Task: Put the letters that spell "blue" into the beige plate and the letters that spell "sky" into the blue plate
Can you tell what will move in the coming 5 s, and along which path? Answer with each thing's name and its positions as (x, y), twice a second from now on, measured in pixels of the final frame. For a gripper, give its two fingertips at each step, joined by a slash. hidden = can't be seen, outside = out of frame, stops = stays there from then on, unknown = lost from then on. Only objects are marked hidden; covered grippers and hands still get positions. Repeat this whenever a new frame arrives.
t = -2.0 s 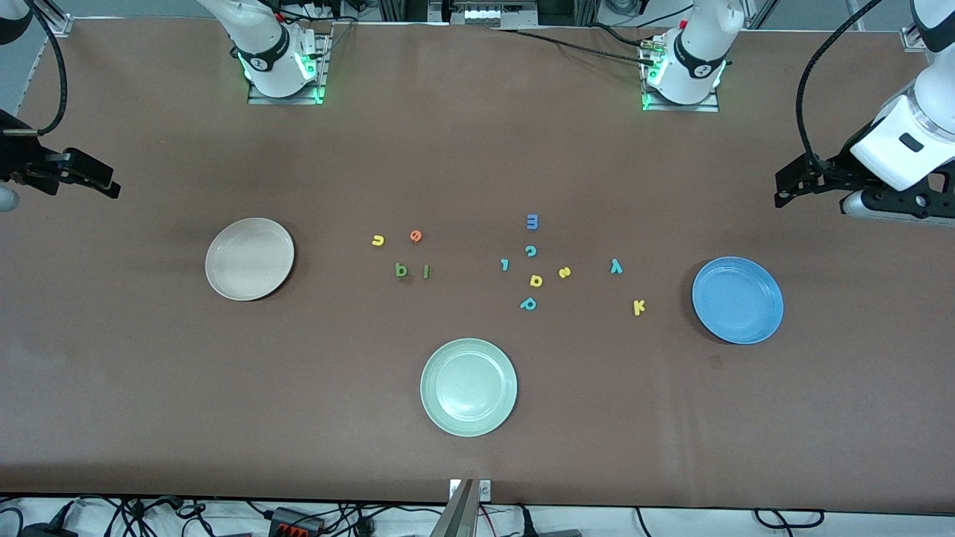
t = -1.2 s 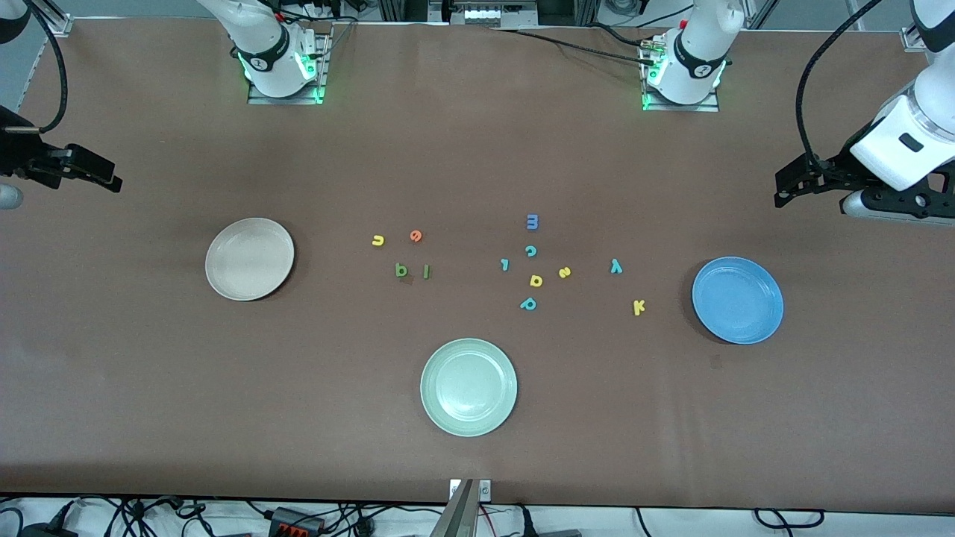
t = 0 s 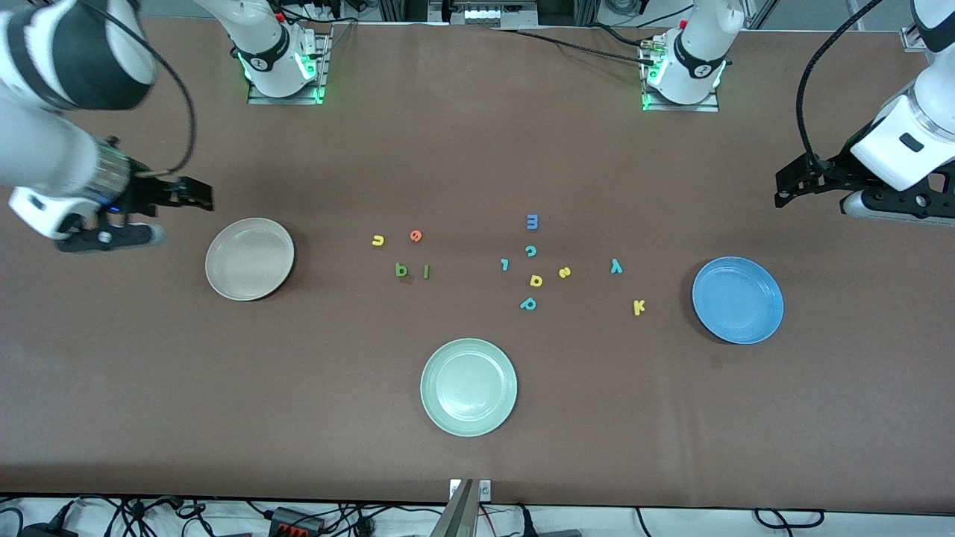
robot's left gripper: (779, 202)/(838, 208) (768, 206)/(827, 213) (696, 257)/(746, 266) (632, 295)/(673, 303) (616, 309)/(654, 314) (607, 305)/(644, 306) (621, 307)/(637, 307) (633, 307)/(643, 307) (707, 297)/(717, 297) (712, 288)/(724, 288) (669, 284)/(706, 285)
robot's right gripper: (156, 212)/(208, 206) (240, 230)/(286, 219) (294, 235)/(335, 219) (329, 250)/(360, 224) (358, 248)/(380, 220) (368, 252)/(383, 227) (370, 250)/(380, 232) (373, 246)/(378, 236) (366, 252)/(371, 243) (278, 267)/(287, 260) (235, 248)/(244, 242)

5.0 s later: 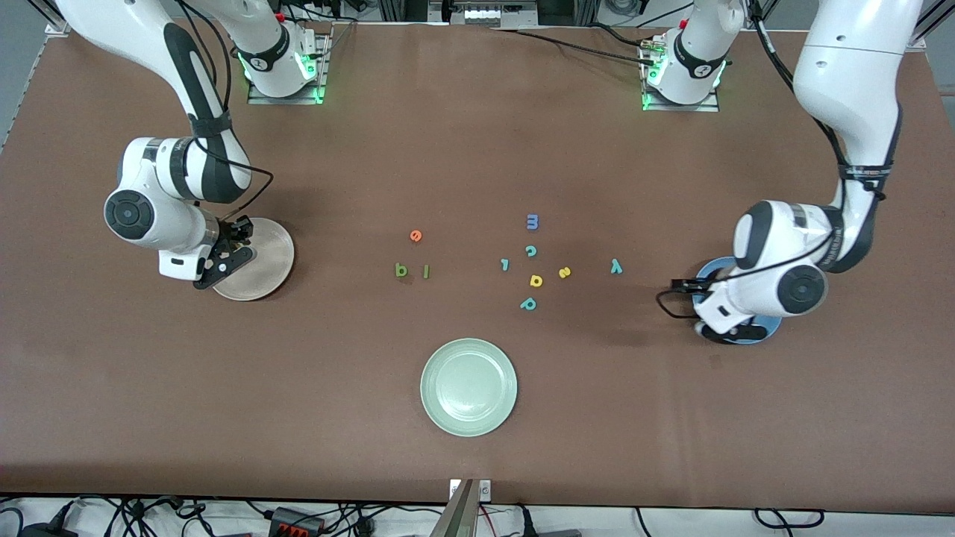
teal letter y: (616, 267) hidden hidden hidden hidden hidden hidden hidden hidden hidden (745, 291)
robot's left gripper: (676, 286)/(712, 287) (604, 272)/(643, 273) (601, 268)/(632, 271) (611, 269)/(623, 271) (616, 270)/(626, 271) (685, 285)/(696, 287) (732, 287)/(743, 289) (732, 290)/(754, 296) (673, 287)/(712, 301) (579, 265)/(619, 273) (548, 272)/(584, 268)
robot's right gripper: (235, 248)/(244, 242) (230, 260)/(251, 249) (259, 272)/(298, 256) (319, 279)/(359, 270) (375, 279)/(413, 277) (388, 275)/(413, 274) (390, 273)/(409, 272) (392, 274)/(403, 273) (360, 285)/(371, 285) (289, 267)/(301, 267) (257, 254)/(268, 254)

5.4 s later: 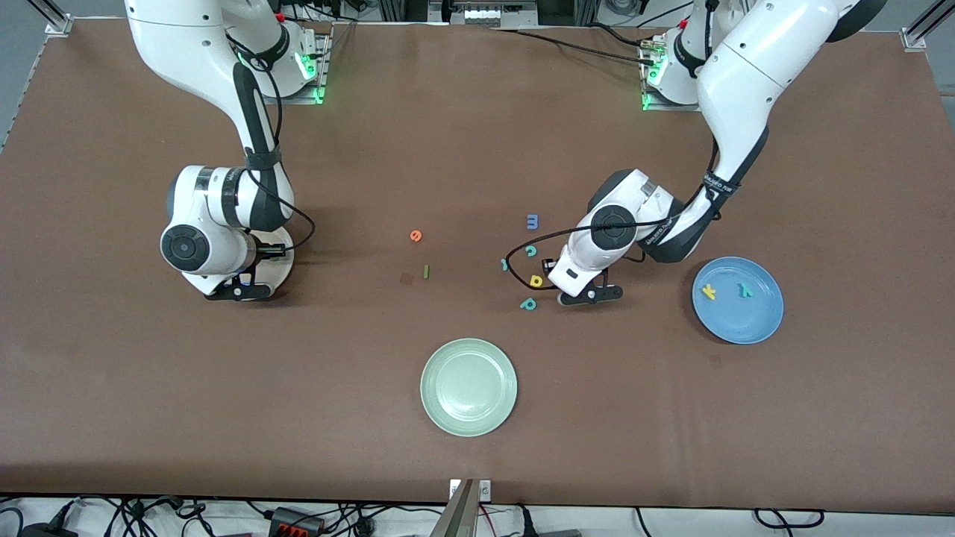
robot's left gripper: (553, 272)/(578, 269) (555, 272)/(576, 269) (559, 273)/(573, 271) (585, 277)/(596, 276) (686, 292)/(698, 294) (730, 302)/(741, 305) (719, 302)/(744, 310) (730, 299)/(774, 313) (758, 276)/(811, 293) (786, 254)/(849, 263) (788, 253)/(847, 254)
robot's right gripper: (253, 253)/(274, 253) (310, 267)/(350, 261) (383, 270)/(416, 270) (412, 272)/(432, 274) (417, 271)/(431, 272) (420, 275)/(424, 275) (345, 269)/(349, 269) (261, 256)/(264, 255) (251, 255)/(254, 255) (236, 263)/(260, 260) (285, 267)/(323, 258)

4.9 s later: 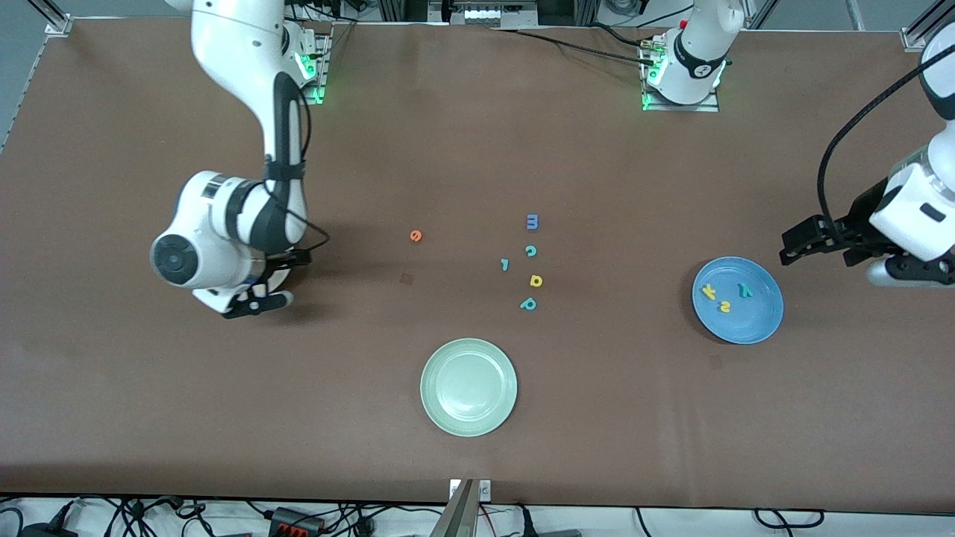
robot's left gripper: (785, 259)/(843, 260) (794, 228)/(854, 228) (791, 219)/(850, 219) (786, 217)/(845, 218) stops
robot's right gripper: (265, 269)/(304, 260) (333, 259)/(370, 249) (388, 242)/(426, 246) (398, 235)/(432, 248) (402, 229)/(433, 243) (409, 231)/(430, 241) (415, 234)/(425, 239) (383, 249)/(393, 254) (311, 256)/(322, 258) (273, 247)/(283, 249) (256, 241)/(267, 242)

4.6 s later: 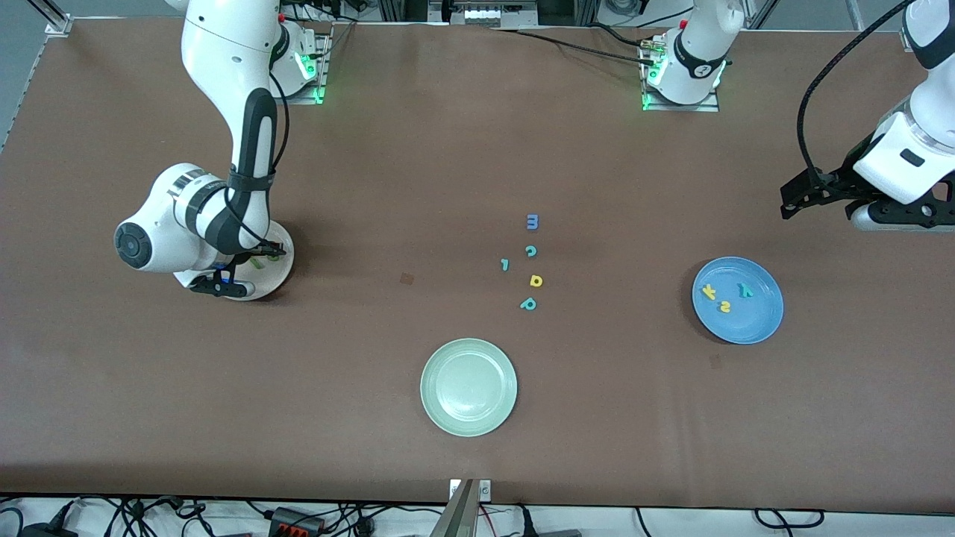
robot's right gripper: (269, 246)/(279, 247) (253, 240)/(263, 240) (235, 238)/(258, 239) (225, 249)/(261, 249) (210, 268)/(248, 266) (220, 278)/(261, 279) (195, 279)/(243, 280) (139, 282)/(193, 281) (47, 256)/(102, 263) (25, 230)/(85, 235) (41, 216)/(99, 220)

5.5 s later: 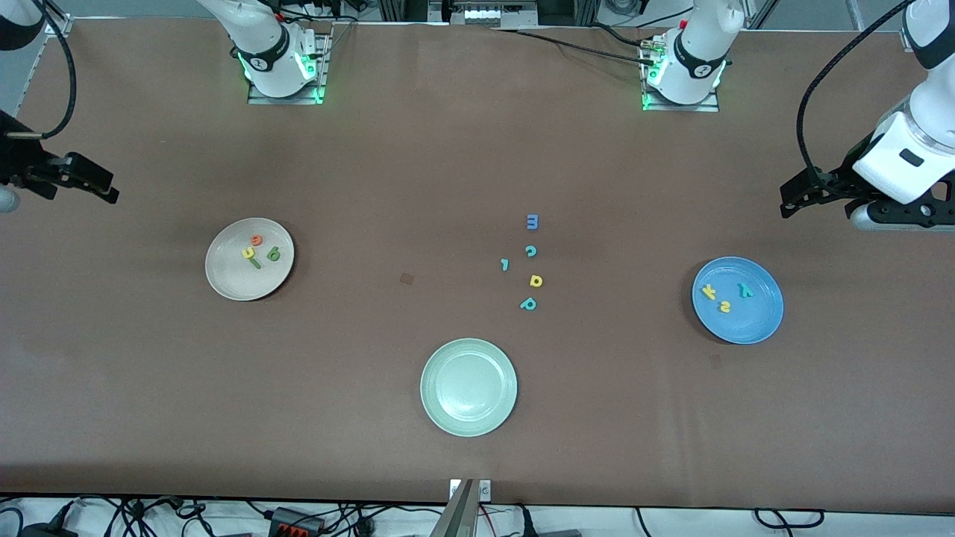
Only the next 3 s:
robot's right gripper: (57, 195)/(113, 199) (57, 184)/(113, 188) (60, 179)/(116, 182) (58, 176)/(115, 179) stops

